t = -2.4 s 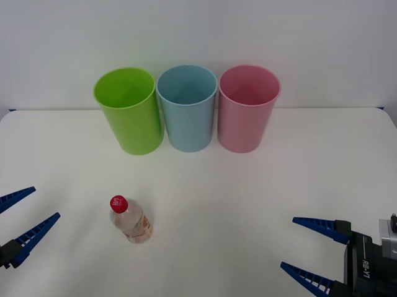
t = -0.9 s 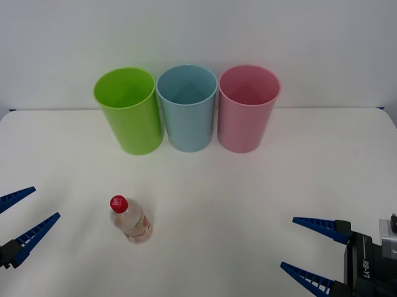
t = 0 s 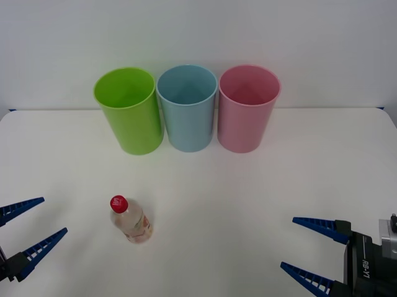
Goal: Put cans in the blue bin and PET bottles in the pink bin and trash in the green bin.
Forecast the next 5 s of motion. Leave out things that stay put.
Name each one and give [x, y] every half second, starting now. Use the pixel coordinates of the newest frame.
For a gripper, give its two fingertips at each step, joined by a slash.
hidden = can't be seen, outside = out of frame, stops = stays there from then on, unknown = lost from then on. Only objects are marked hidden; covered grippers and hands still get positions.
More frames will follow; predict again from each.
clear PET bottle with red cap: [131, 221] [131, 221] [131, 221] [131, 221] [131, 221] [131, 221] [131, 221] [130, 218] [128, 215] [139, 188] [151, 158]
robot's left gripper: [65, 232]/[44, 202] [75, 246]/[57, 210] [86, 258]/[72, 221] [97, 260]/[87, 222] [98, 253]/[87, 216] [116, 250]/[105, 213] [142, 236]/[129, 201] [149, 227]/[139, 201] [142, 214]/[138, 204] [156, 202]/[152, 192] [169, 160]/[164, 151]

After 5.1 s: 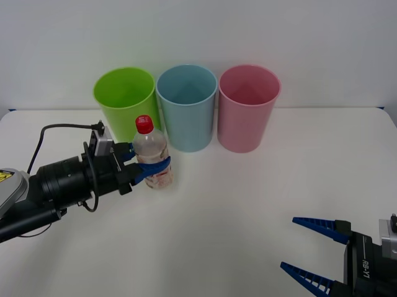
clear PET bottle with red cap: [153, 154] [156, 124] [187, 99] [211, 63] [236, 53] [245, 42] [250, 35] [251, 47] [242, 90] [246, 102] [249, 108]
robot's left gripper: [169, 156]/[163, 147] [171, 128]/[165, 119] [204, 100]/[197, 92] [229, 63]/[221, 56] [254, 52]/[245, 46] [265, 36]/[255, 31] [266, 31]/[256, 27] [272, 34]/[256, 27] [283, 38]/[249, 23] [283, 36]/[250, 24] [265, 38]/[236, 24]

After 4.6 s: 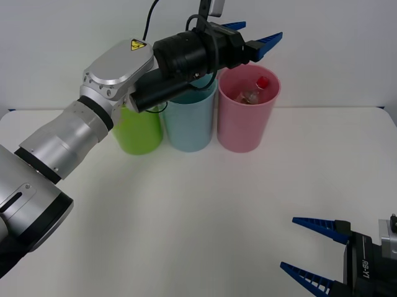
robot's left gripper: [281, 35]/[248, 23] [255, 40]/[228, 26] [206, 48]/[187, 32] [161, 66]/[146, 47] [139, 86]/[125, 66] [125, 116]/[113, 93] [124, 147]/[112, 121] [112, 153]/[101, 125] [84, 172]/[73, 141] [74, 179]/[61, 148] [64, 198]/[51, 164]

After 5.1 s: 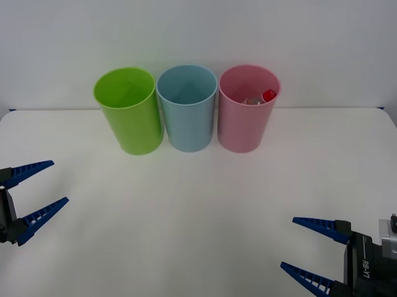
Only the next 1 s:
robot's left gripper: [65, 200]/[52, 165] [77, 206]/[64, 168] [77, 206]/[64, 169]

